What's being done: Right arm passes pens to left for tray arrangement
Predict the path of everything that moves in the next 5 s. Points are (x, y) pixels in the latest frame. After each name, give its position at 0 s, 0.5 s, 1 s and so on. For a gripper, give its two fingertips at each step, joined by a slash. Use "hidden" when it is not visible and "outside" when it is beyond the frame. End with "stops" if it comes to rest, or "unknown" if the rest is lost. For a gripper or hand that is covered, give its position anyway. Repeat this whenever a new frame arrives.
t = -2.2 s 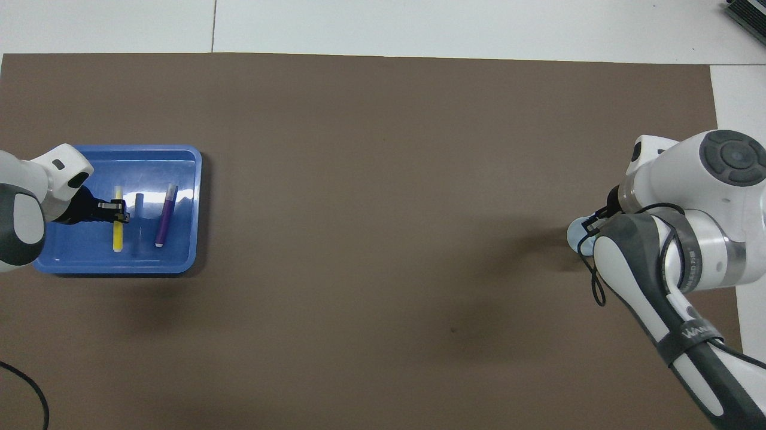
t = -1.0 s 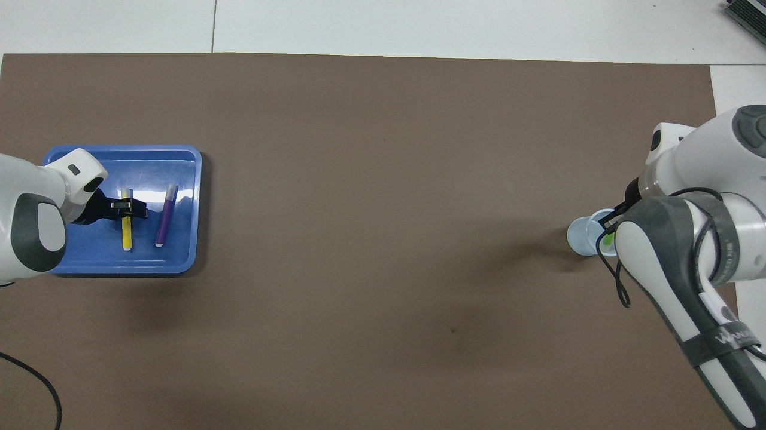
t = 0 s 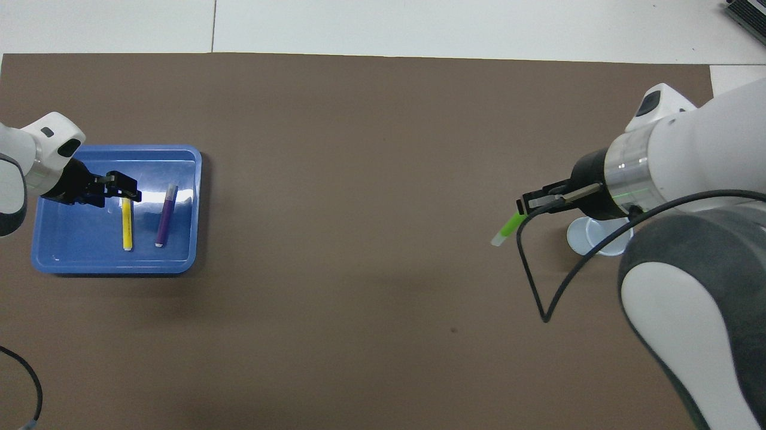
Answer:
green pen: (512, 226) (405, 205) (347, 190) (303, 184) (288, 189) (284, 188) (287, 188) stops
robot's left gripper: (137, 195)/(103, 201) (153, 179)/(121, 198) (172, 161)/(150, 197) (197, 145)/(185, 191) (229, 140)/(226, 189) (281, 145)/(281, 194) (283, 154)/(283, 191) (288, 164)/(288, 188) (290, 173)/(290, 186) stops
robot's right gripper: (528, 205)/(518, 207) (431, 195)/(421, 193) (377, 186)/(370, 180) (327, 197)/(321, 192) (322, 199)/(316, 193) (315, 201)/(309, 196) (316, 201)/(310, 196) (316, 200)/(310, 195) (321, 196)/(315, 190) (322, 199)/(311, 189) (357, 211)/(321, 185)

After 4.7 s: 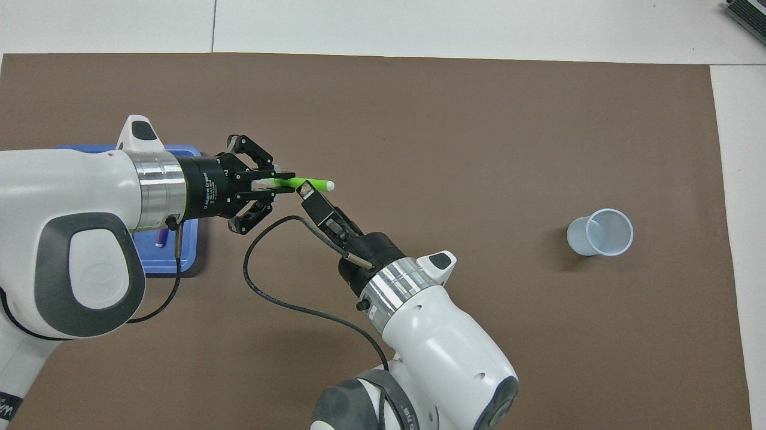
green pen: (297, 184) (287, 185) (224, 207) (163, 243) (108, 247) (98, 235) (89, 230) (92, 227) (90, 221) stops
robot's left gripper: (290, 174)/(289, 185) (280, 173)/(279, 185) (218, 192)/(214, 201) (154, 231)/(146, 236) (108, 239)/(99, 241) (100, 229)/(92, 229) (91, 225)/(82, 225) (93, 221)/(85, 221) (92, 214)/(82, 214) (102, 208)/(59, 207) (78, 181)/(30, 180)
robot's right gripper: (324, 204)/(306, 188) (391, 205)/(351, 185) (469, 220)/(423, 224) (556, 227)/(510, 245) (578, 232)/(531, 250) (612, 210)/(563, 224) (617, 196)/(567, 210) (627, 196)/(577, 210) (635, 208)/(585, 220) stops

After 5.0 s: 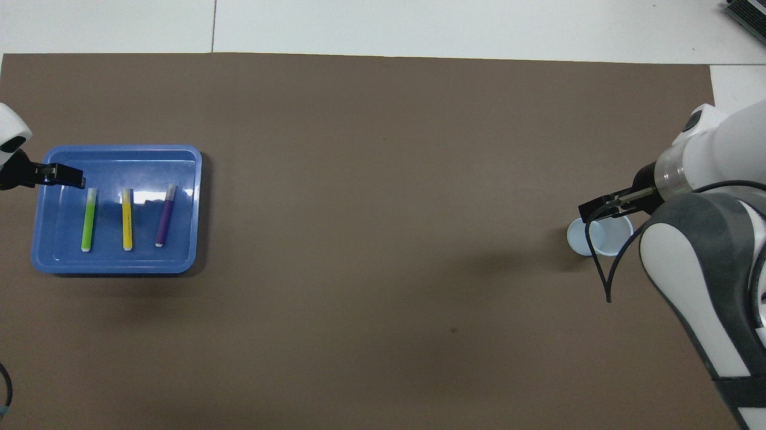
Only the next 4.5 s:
robot's left gripper: (78, 181)/(30, 180) (76, 151)/(23, 155) (73, 149)/(13, 156) (75, 166)/(6, 169) (83, 183)/(13, 186) stops
robot's right gripper: (636, 204)/(586, 216) (638, 203)/(587, 215) (640, 199)/(588, 212) (663, 199)/(607, 212) (694, 203)/(635, 212) stops

